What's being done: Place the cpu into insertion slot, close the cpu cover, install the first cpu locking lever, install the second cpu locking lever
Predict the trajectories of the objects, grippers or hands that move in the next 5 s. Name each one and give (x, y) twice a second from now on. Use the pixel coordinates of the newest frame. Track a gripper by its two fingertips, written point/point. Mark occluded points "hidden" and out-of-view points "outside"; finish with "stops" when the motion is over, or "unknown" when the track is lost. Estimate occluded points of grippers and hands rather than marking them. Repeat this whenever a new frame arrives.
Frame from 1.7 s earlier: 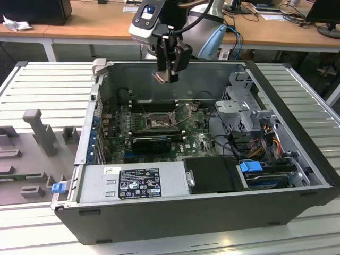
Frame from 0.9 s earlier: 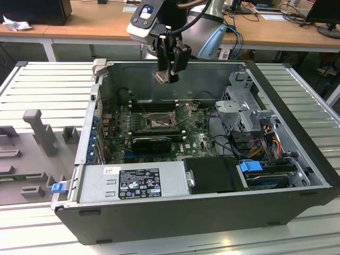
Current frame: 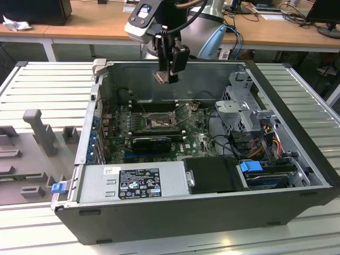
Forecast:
silver CPU chip: (166, 77) (166, 77) (166, 77) (166, 78) (166, 79) (167, 82) (167, 85) (167, 89) (166, 92) (166, 96) (165, 99)
gripper: (172, 83)/(164, 73) (172, 83)/(165, 73) (172, 83)/(165, 73) (172, 83)/(166, 73) (171, 84)/(166, 73) (171, 87)/(167, 76) (170, 91)/(167, 80) (171, 93)/(168, 82) (170, 97)/(167, 86) (169, 101)/(166, 90) (168, 106)/(165, 95)

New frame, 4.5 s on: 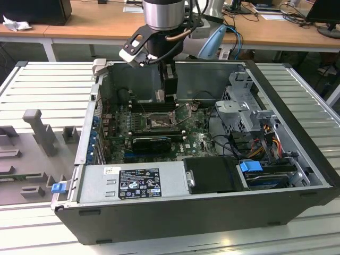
silver CPU chip: (166, 96) (165, 99) (164, 102) (164, 106) (164, 108) (163, 111) (162, 113) (161, 115) (160, 117) stops
gripper: (169, 101)/(166, 90) (168, 106)/(165, 95) (167, 108)/(164, 97) (166, 112)/(164, 101) (166, 115)/(164, 104) (165, 117)/(164, 106) (164, 120)/(162, 109) (163, 122)/(161, 111) (162, 124)/(160, 113) stops

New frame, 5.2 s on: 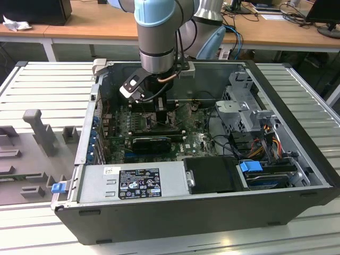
gripper: (161, 126)/(160, 115) (161, 126)/(160, 116) (161, 126)/(160, 116) (161, 127)/(160, 115) (162, 128)/(160, 116) (162, 128)/(160, 116) (162, 126)/(160, 114) (162, 124)/(161, 114) (161, 120)/(161, 118) stops

